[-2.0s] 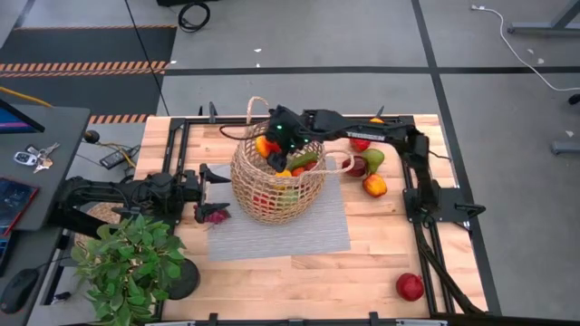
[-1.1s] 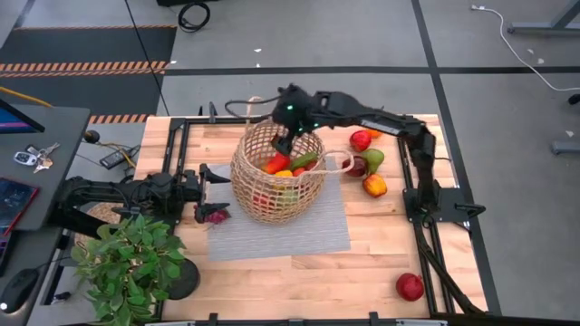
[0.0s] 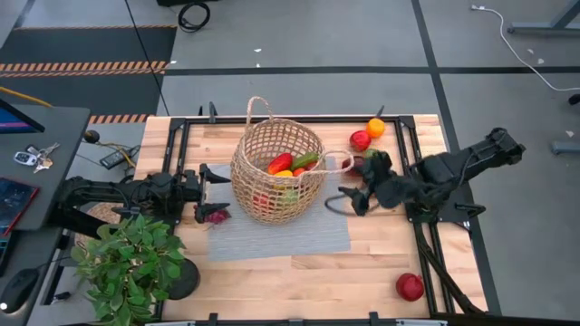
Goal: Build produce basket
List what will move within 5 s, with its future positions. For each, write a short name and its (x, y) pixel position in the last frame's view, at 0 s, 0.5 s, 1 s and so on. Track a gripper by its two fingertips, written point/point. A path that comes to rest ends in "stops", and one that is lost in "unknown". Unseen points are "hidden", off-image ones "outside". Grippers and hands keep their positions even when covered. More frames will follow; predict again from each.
red-yellow apple: hidden (374, 186) hidden hidden hidden hidden (374, 186) (374, 186) (369, 189) (344, 208) (326, 210)
robot's right gripper: (339, 189)/(351, 171) (353, 203)/(365, 186) (353, 206)/(369, 191) (357, 200)/(373, 185) (359, 196)/(376, 183) (368, 194)/(385, 183) (364, 190)/(383, 178) (362, 191)/(380, 181) (365, 192)/(382, 183) (348, 208)/(361, 196) (319, 231)/(316, 216)

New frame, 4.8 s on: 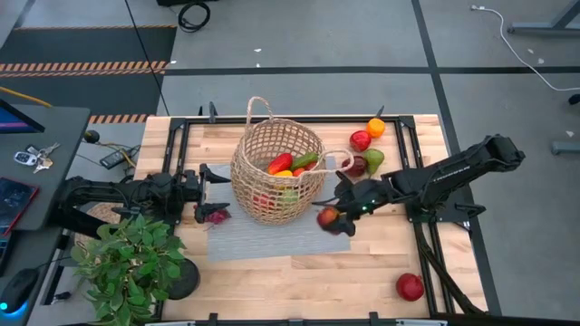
red-yellow apple: (330, 219) (320, 196) (315, 159) (313, 155) (301, 142) (288, 131) (283, 132) (286, 136) (299, 137) (311, 142) (305, 146)
robot's right gripper: (323, 228)/(327, 214) (317, 218)/(307, 199) (307, 169)/(312, 147) (303, 170)/(312, 145) (290, 149)/(303, 127) (275, 136)/(288, 113) (272, 143)/(284, 118) (274, 145)/(285, 122) (288, 146)/(299, 124) (300, 153)/(310, 131) (294, 158)/(301, 136)

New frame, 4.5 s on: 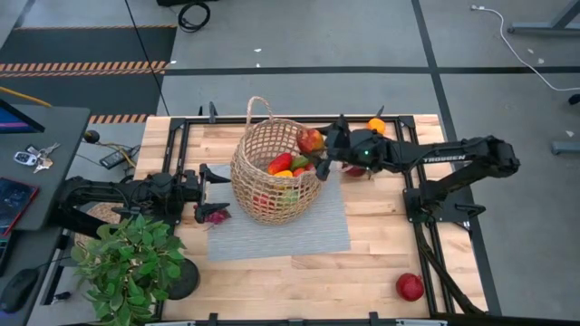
red-yellow apple: (311, 142) (305, 146) (304, 147) (304, 148) (304, 149) (304, 149) (303, 149) (299, 151) (298, 157) (300, 162) (299, 150)
robot's right gripper: (300, 153)/(310, 131) (294, 158)/(301, 136) (294, 159)/(300, 138) (294, 160)/(300, 138) (294, 160)/(300, 139) (295, 161)/(300, 140) (295, 162)/(300, 141) (289, 164)/(294, 142) (290, 167)/(293, 146) (290, 172)/(295, 154) (287, 159)/(293, 141)

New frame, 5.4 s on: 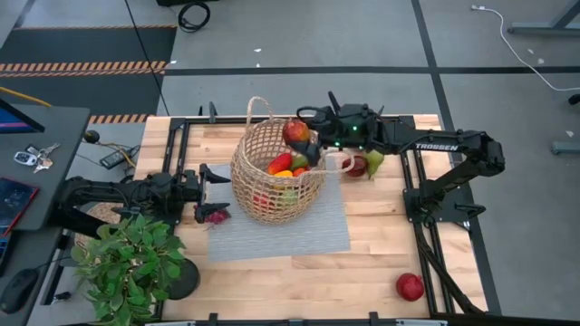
robot's right gripper: (286, 143)/(294, 125) (285, 152)/(294, 133) (280, 152)/(288, 131) (287, 144)/(288, 116) (290, 143)/(288, 118) (289, 152)/(286, 127) (291, 150)/(289, 125) (292, 153)/(289, 128) (295, 156)/(290, 132) (287, 154)/(286, 129) (292, 153)/(287, 132)

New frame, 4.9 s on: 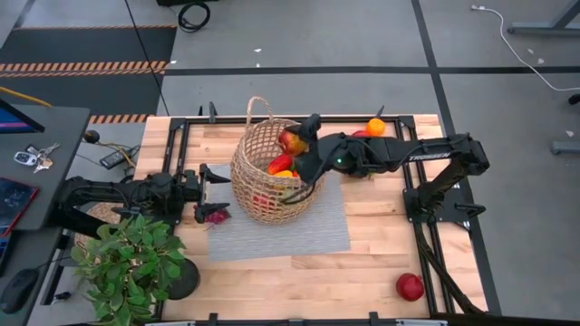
red-yellow apple: (293, 141) (291, 142) (290, 145) (288, 141) (277, 145) (275, 149) (272, 159) (268, 165) (260, 164) stops
robot's right gripper: (290, 152)/(286, 130) (284, 156)/(286, 129) (280, 156)/(286, 138) (278, 150)/(289, 138) (266, 154)/(277, 140) (269, 162)/(274, 144) (269, 170)/(268, 150) (267, 179)/(266, 158) (270, 160)/(269, 135) (304, 144)/(310, 123) (318, 134)/(328, 114)

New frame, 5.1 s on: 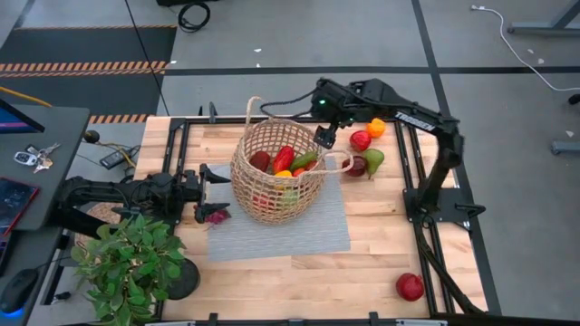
bright red apple: (360, 140) (360, 140) (360, 140) (359, 141) (358, 145) (355, 145) (349, 135) (328, 119) (304, 113) (297, 116) (295, 124)
robot's right gripper: (319, 133)/(329, 114) (337, 131)/(350, 119) (346, 137)/(363, 127) (346, 143)/(364, 134) (346, 149)/(364, 140) (346, 153)/(360, 145) (340, 140)/(354, 132) (315, 123)/(327, 114) (292, 119)/(297, 105) (288, 124)/(289, 107) (286, 133)/(288, 116)

